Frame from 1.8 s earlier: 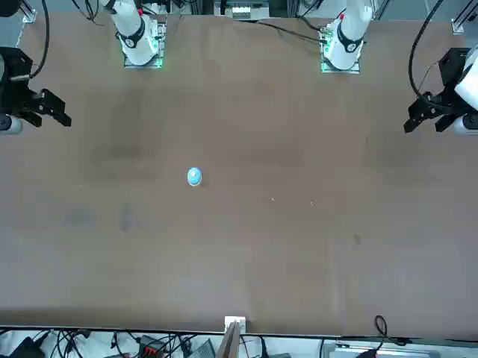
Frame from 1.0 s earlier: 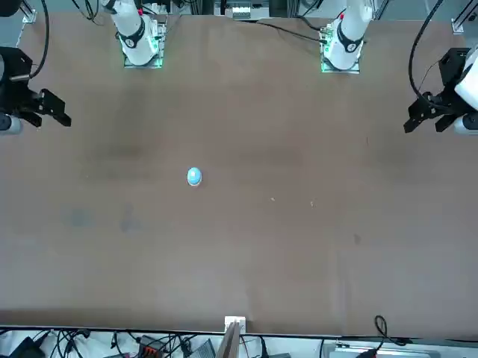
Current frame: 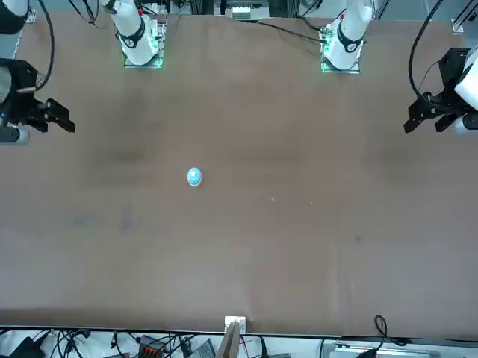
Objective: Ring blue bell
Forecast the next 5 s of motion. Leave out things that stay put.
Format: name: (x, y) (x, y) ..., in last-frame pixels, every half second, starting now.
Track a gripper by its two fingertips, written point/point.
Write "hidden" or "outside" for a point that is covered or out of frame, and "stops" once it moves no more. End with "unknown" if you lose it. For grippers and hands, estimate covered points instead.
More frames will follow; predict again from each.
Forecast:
left gripper: (73, 131)/(46, 131) (70, 136)/(58, 135) (68, 135)/(61, 135) (90, 137)/(85, 137) (133, 148)/(129, 148) (176, 172)/(172, 172) (194, 177)/(190, 177) (196, 177)/(193, 177) stops

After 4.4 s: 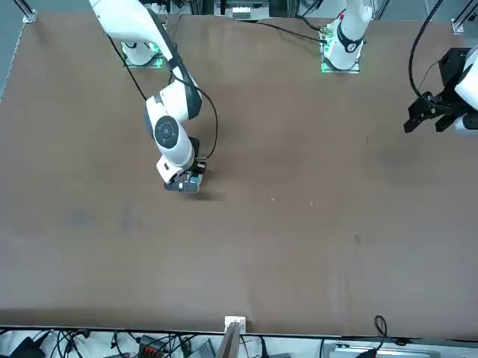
left gripper: (199, 175)/(196, 175) (198, 175)/(195, 175) (198, 175)/(195, 175) (197, 175)/(194, 175) (197, 175)/(194, 175) (196, 176)/(193, 176) (196, 176)/(193, 176) (196, 177)/(193, 177) (196, 176)/(193, 176) (191, 169)/(188, 169) (176, 162)/(172, 162)

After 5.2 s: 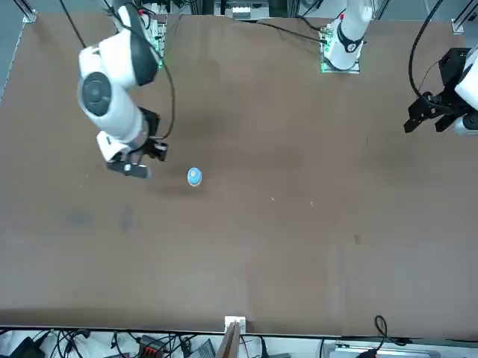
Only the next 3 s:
left gripper: (164, 160)/(159, 160) (147, 166)/(143, 165) (92, 140)/(87, 139) (71, 140)/(50, 141) (65, 126)/(35, 129) (71, 115)/(41, 117) (72, 116)/(43, 119)

